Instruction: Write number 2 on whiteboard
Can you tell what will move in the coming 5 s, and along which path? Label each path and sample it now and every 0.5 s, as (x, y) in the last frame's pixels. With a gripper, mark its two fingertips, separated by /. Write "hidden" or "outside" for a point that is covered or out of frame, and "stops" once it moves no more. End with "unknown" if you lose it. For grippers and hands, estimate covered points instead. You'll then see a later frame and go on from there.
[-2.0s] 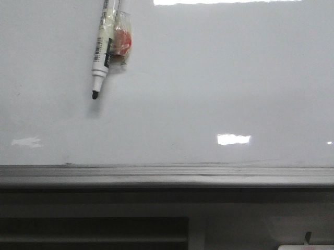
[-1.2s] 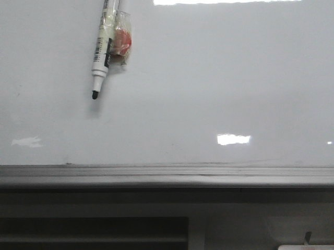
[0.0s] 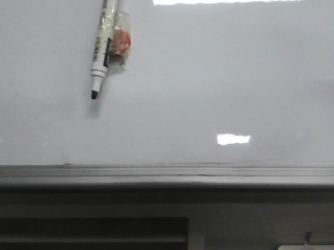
white marker with taped red magnet: (108, 40) (108, 40) (108, 40) (110, 40) (109, 41) (145, 38) (191, 34) (205, 31) (210, 28) (230, 18) (265, 3)
left black gripper: outside outside (103, 41)/(68, 53) (118, 55)/(94, 56) (113, 64)/(97, 56) (143, 64)/(128, 53) (183, 61)/(168, 49) (197, 57)/(182, 46) (208, 44)/(191, 34) outside outside

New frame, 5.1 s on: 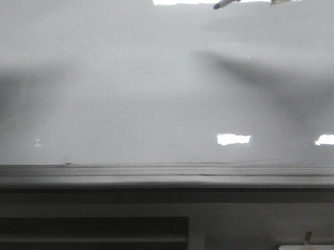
white marker with taped red magnet: (271, 1) (263, 6) (291, 18) (288, 61) (319, 69) (305, 25) (241, 22) (219, 16) (94, 6) (106, 26) (117, 32)
left black gripper: outside outside outside outside outside outside outside (227, 22)/(205, 18) (104, 4)/(84, 9) (116, 32)/(95, 37) (129, 41)/(104, 46)

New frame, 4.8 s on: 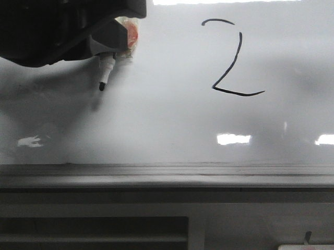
left black gripper: (126, 41)/(103, 44) (133, 43)/(104, 49) outside outside outside outside outside outside outside outside outside

